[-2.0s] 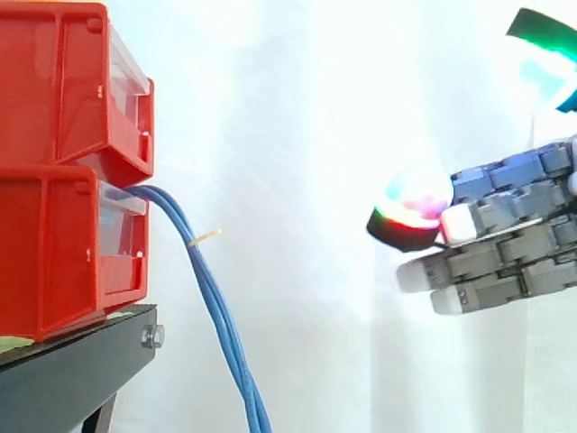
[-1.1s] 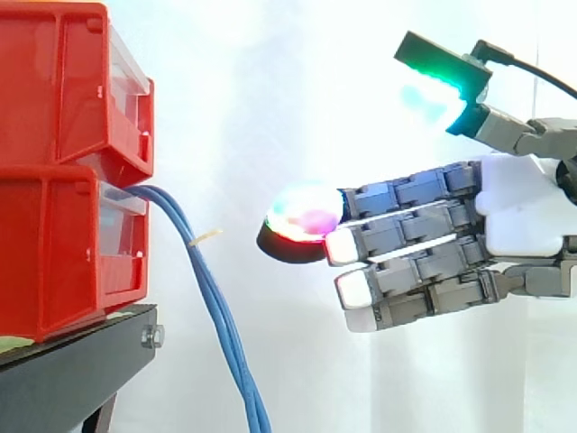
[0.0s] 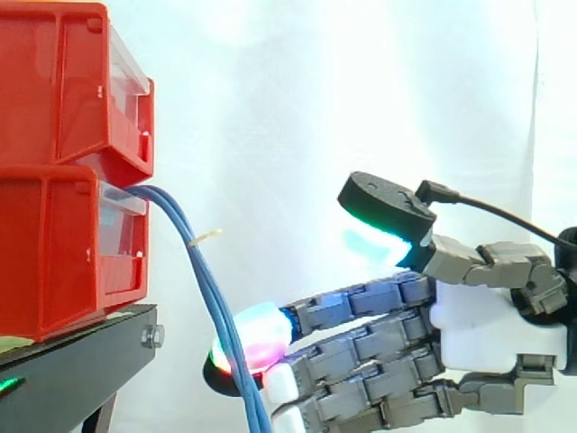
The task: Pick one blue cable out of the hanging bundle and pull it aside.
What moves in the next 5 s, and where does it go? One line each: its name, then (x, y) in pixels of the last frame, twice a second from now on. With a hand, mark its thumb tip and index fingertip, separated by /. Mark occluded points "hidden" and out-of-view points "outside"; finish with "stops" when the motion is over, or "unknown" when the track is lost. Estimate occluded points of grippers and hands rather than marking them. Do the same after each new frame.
blue cable with yellow tag: (207, 290) (207, 290) (208, 290) (213, 287) (218, 283) (232, 274) (261, 258) (273, 251) (307, 235) (314, 215) (314, 218)
plain blue cable: (212, 287) (212, 287) (213, 287) (219, 286) (232, 278) (249, 266) (277, 250) (290, 243) (318, 228) (327, 209) (330, 207)
plain blue cable: (210, 289) (210, 289) (211, 288) (218, 284) (228, 278) (242, 269) (266, 250) (279, 243) (310, 232) (319, 212) (321, 211)
five-fingered robot hand: (349, 244)/(231, 325) (290, 272)/(170, 350) (277, 248)/(166, 329) (278, 214)/(175, 299) (267, 195)/(177, 276) (260, 185)/(187, 255) (259, 208)/(215, 233) (276, 232)/(233, 225) (287, 179)/(259, 213) (294, 188)/(274, 192) (307, 201)/(277, 187)

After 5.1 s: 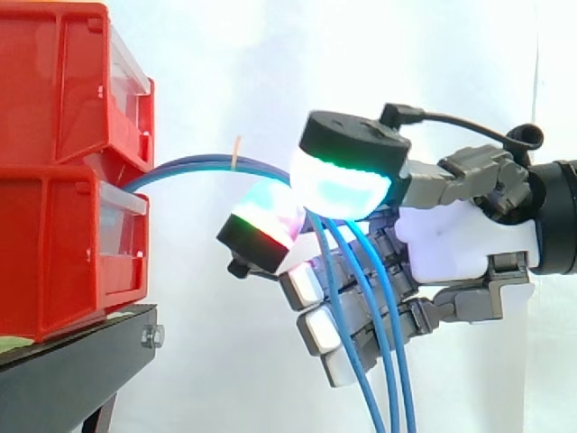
plain blue cable: (331, 207) (328, 211) (328, 213) (325, 216) (325, 220) (325, 216) (326, 215) (330, 215) (335, 214) (340, 200) (334, 205)
five-fingered robot hand: (310, 203)/(278, 186) (297, 176)/(279, 193) (303, 182)/(279, 197) (303, 177)/(277, 199) (289, 191)/(277, 203) (291, 188)/(276, 199) (293, 187)/(277, 196) (295, 186)/(280, 194) (298, 185)/(283, 192) (305, 179)/(288, 183) (312, 186)/(287, 187)

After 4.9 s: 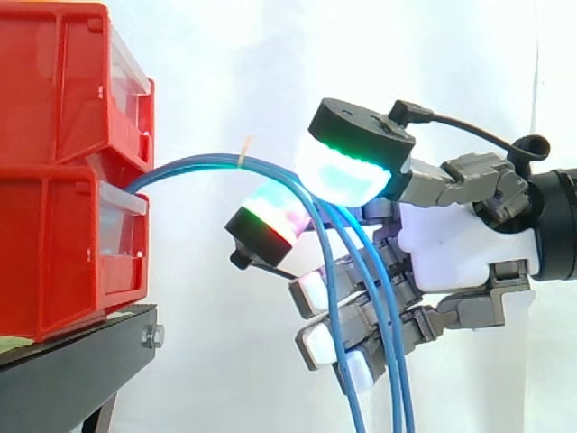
blue cable with yellow tag: (312, 212) (314, 221) (314, 225) (261, 260) (247, 270) stops
plain blue cable: (334, 204) (331, 211) (334, 214) (338, 215) (332, 215) (328, 218) (333, 222) (336, 219) (333, 215) (331, 219) (336, 217)
plain blue cable: (325, 207) (325, 216) (328, 218) (331, 220) (326, 220) (322, 221) (322, 226) (327, 224) (327, 221) (325, 223) (316, 232)
five-fingered robot hand: (314, 186)/(286, 185) (307, 189)/(292, 197) (309, 192)/(294, 201) (312, 193)/(295, 204) (306, 176)/(294, 205) (303, 191)/(292, 207) (314, 210)/(295, 210) (322, 207)/(295, 207) (315, 184)/(294, 206) (309, 198)/(294, 207) (316, 208)/(298, 206)

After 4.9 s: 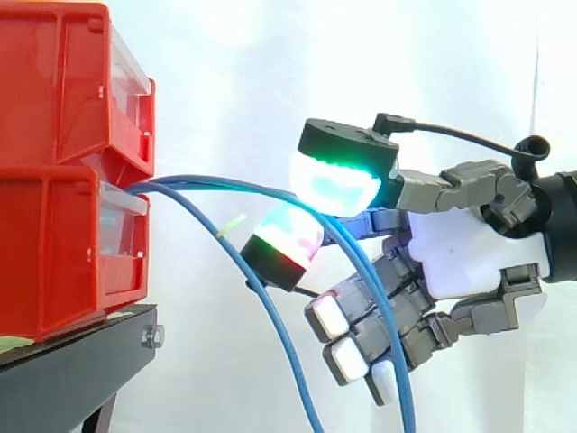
blue cable with yellow tag: (248, 271) (236, 279) (230, 282) (232, 281) (232, 280) (236, 280) (237, 280) (240, 280) stops
plain blue cable: (334, 221) (347, 202) (346, 194) (334, 201) (338, 208) (353, 206) (356, 207) (357, 240) (354, 254) (349, 256) (346, 258)
plain blue cable: (327, 226) (269, 256) (233, 274) (232, 273) (233, 274) (238, 275) (239, 276) (243, 279) (244, 280) (240, 281) (238, 282)
five-fingered robot hand: (312, 201)/(296, 209) (334, 237)/(307, 195) (339, 222)/(311, 189) (318, 180)/(305, 195) (303, 182)/(305, 201) (315, 185)/(316, 198) (317, 188)/(322, 201) (332, 228)/(337, 241) (341, 245)/(345, 258) (343, 248)/(345, 261) (343, 250)/(346, 263)

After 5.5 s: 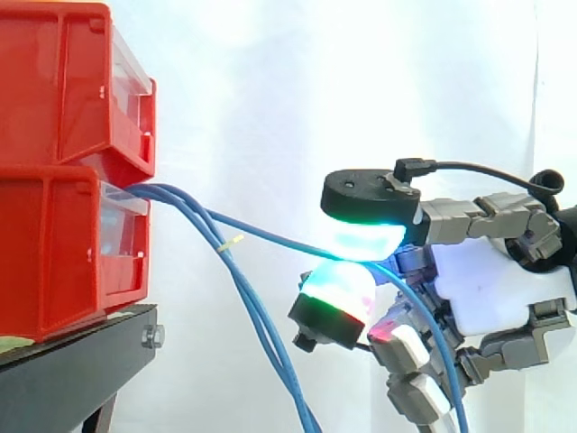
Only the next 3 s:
blue cable with yellow tag: (243, 280) (238, 285) (148, 298) (96, 306) (100, 307) stops
plain blue cable: (344, 259) (262, 304) (239, 279) (226, 263) stops
plain blue cable: (238, 282) (234, 286) (224, 283) (218, 281) stops
five-fingered robot hand: (343, 252)/(346, 264) (426, 431)/(405, 431) outside outside outside outside outside

